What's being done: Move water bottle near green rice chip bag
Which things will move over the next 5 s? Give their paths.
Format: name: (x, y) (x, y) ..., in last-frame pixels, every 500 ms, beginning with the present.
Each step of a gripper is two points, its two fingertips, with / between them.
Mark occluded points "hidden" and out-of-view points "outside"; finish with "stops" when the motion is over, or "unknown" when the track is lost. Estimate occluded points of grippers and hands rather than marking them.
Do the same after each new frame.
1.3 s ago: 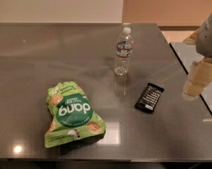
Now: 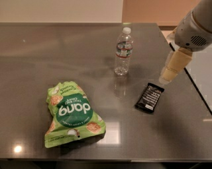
clear plastic water bottle: (124, 52) (124, 52) (124, 52) (124, 52) (124, 52) (124, 51) (124, 51) (124, 51) (124, 54) (122, 62) (120, 69)
robot gripper: (163, 82)/(168, 38) (148, 72)/(157, 34) (137, 66)/(148, 32) (127, 60)/(141, 31) (121, 57)/(136, 31) (120, 52)/(128, 38) (119, 50)/(125, 40) (119, 50)/(125, 40) (119, 51)/(126, 42) (117, 61)/(124, 50) (114, 70)/(121, 57)

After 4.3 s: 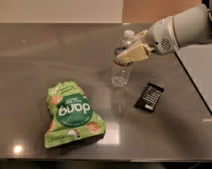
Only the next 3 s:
clear plastic water bottle: (123, 59) (121, 67) (117, 72) (113, 75) (111, 79) stops
robot gripper: (118, 58)/(125, 48) (115, 67)/(122, 55) (111, 73)/(118, 59) (107, 77)/(114, 63) (105, 81)/(112, 66) (106, 88)/(115, 58) (107, 96)/(118, 50)

